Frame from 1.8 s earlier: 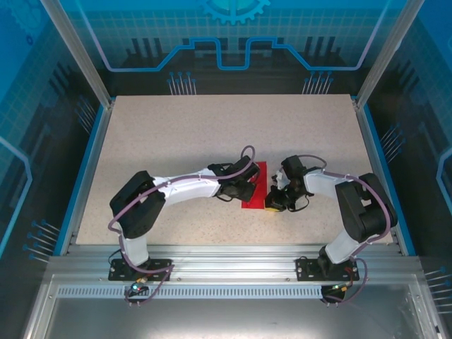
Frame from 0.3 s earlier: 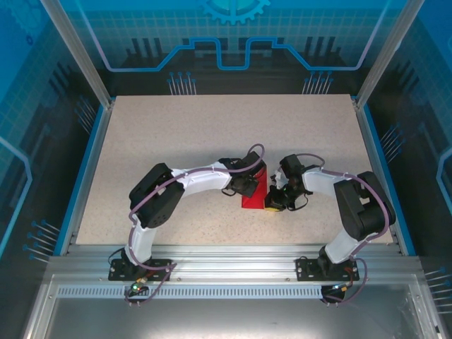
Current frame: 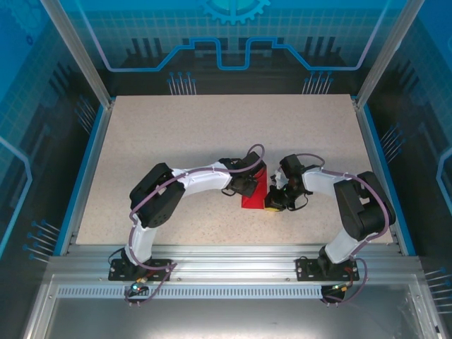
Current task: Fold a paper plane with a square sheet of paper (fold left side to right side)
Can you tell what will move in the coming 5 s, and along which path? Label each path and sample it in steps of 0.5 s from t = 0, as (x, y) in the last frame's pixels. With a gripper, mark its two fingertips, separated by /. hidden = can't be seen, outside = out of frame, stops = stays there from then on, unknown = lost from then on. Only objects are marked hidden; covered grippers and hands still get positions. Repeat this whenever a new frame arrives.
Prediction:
robot's left gripper: (245, 188)/(245, 189) (243, 188)/(244, 189) (243, 188)/(244, 189) (244, 189)/(245, 190) (244, 188)/(245, 188) (244, 189)/(245, 189) (244, 189)/(245, 189) (244, 189)/(245, 190) (244, 189)/(245, 190) (244, 189)/(245, 190) (240, 179)/(248, 183)
robot's right gripper: (266, 209)/(267, 209) (266, 209)/(267, 209) (266, 204)/(267, 205) (267, 205)/(268, 205) (267, 205)/(268, 206) (267, 205)/(268, 206) (263, 192)/(264, 192) (257, 183)/(257, 183) (258, 186)/(259, 186) stops

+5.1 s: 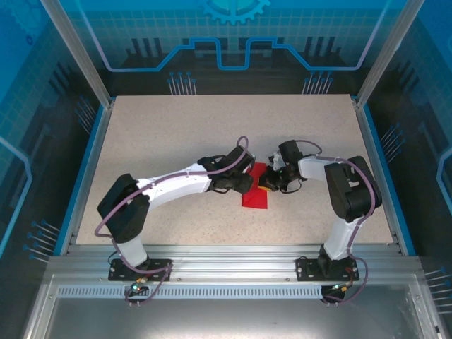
robot's left gripper: (240, 181)/(247, 184) (249, 197)/(256, 199) (249, 203)/(256, 205) (248, 202)/(254, 203) (247, 203)/(253, 204) (245, 205)/(250, 206) (242, 207)/(248, 207) (236, 209)/(242, 209) (243, 202)/(248, 202) stops
robot's right gripper: (259, 187)/(260, 187) (259, 187)/(260, 187) (259, 187)/(260, 187) (259, 187)/(260, 187) (259, 187)/(260, 187) (259, 187)/(260, 188) (259, 187)/(260, 188) (259, 187)/(260, 188) (259, 187)/(260, 188) (260, 186)/(261, 187) (256, 195)/(256, 195)

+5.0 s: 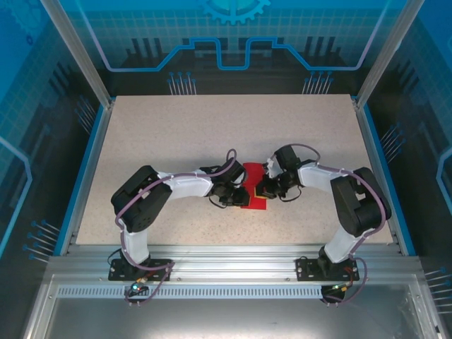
robot's left gripper: (241, 204)/(246, 204) (240, 204)/(245, 205) (240, 204)/(245, 205) (240, 205)/(245, 205) (240, 205)/(245, 205) (240, 204)/(245, 205) (250, 194)/(255, 194) (254, 199)/(258, 199) (250, 201)/(255, 201) (243, 205)/(247, 205) (236, 208)/(240, 208)
robot's right gripper: (255, 196)/(255, 196) (252, 198)/(252, 199) (249, 193)/(250, 193) (251, 195)/(252, 195) (256, 193)/(256, 193) (263, 188)/(263, 188) stops

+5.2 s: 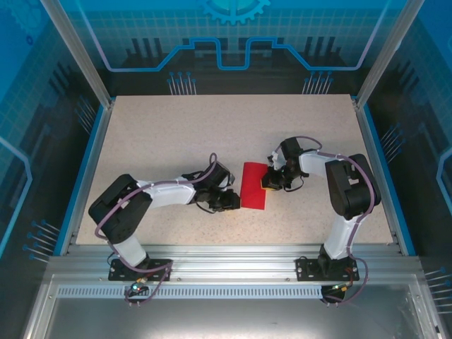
robot's left gripper: (234, 208)/(239, 208) (243, 201)/(247, 201) (242, 204)/(246, 203) (241, 204)/(246, 203) (241, 204)/(245, 203) (241, 204)/(245, 203) (235, 198)/(244, 198) (238, 188)/(247, 186) (242, 186)/(243, 186) (239, 183)/(243, 183) (241, 184)/(247, 183)
robot's right gripper: (262, 188)/(263, 188) (262, 188)/(263, 188) (263, 181)/(263, 181) (251, 198)/(251, 198) (253, 197)/(253, 197) (265, 188)/(265, 188) (272, 178)/(276, 179) (266, 181)/(273, 183) (262, 186)/(269, 189) stops

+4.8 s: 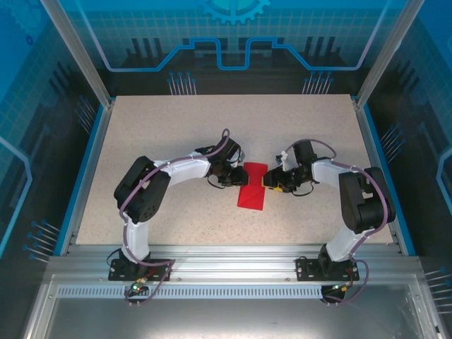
red folded paper: (253, 186) (252, 185) (252, 185) (252, 185) (255, 171) (262, 136) (258, 133) (252, 138) (245, 152) (238, 166) (235, 180)
robot's left gripper: (241, 184)/(246, 184) (240, 182)/(248, 181) (242, 186)/(245, 185) (241, 185)/(244, 185) (224, 175)/(239, 174) (228, 159)/(243, 153) (245, 151)/(249, 147) (246, 149)/(247, 148) (244, 163)/(245, 164) (232, 174)/(233, 174) (233, 191)/(235, 192)
robot's right gripper: (262, 185)/(269, 188) (262, 185)/(269, 188) (262, 185)/(269, 188) (255, 182)/(261, 185) (259, 172)/(260, 172) (266, 136)/(267, 136) (260, 134)/(260, 134) (259, 136)/(260, 136) (282, 147)/(292, 151) (306, 163)/(324, 170) (307, 167)/(326, 175)

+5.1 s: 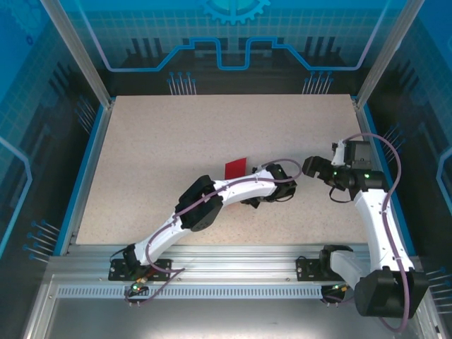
robot's left gripper: (234, 193)/(236, 194) (240, 189)/(254, 197) (209, 173)/(228, 171) (215, 179)/(231, 174) (216, 187)/(232, 181) (220, 188)/(236, 183) (223, 189)/(240, 183) (227, 189)/(240, 185) (232, 186)/(235, 184) stops
robot's right gripper: (306, 167)/(327, 176) (305, 169)/(326, 179) (254, 170)/(271, 174) (232, 164)/(246, 167) (233, 169)/(247, 171) (233, 168)/(247, 171) (233, 165)/(248, 166) (240, 167)/(255, 168) (250, 184)/(265, 180) (236, 218)/(247, 200) (230, 216)/(239, 199)

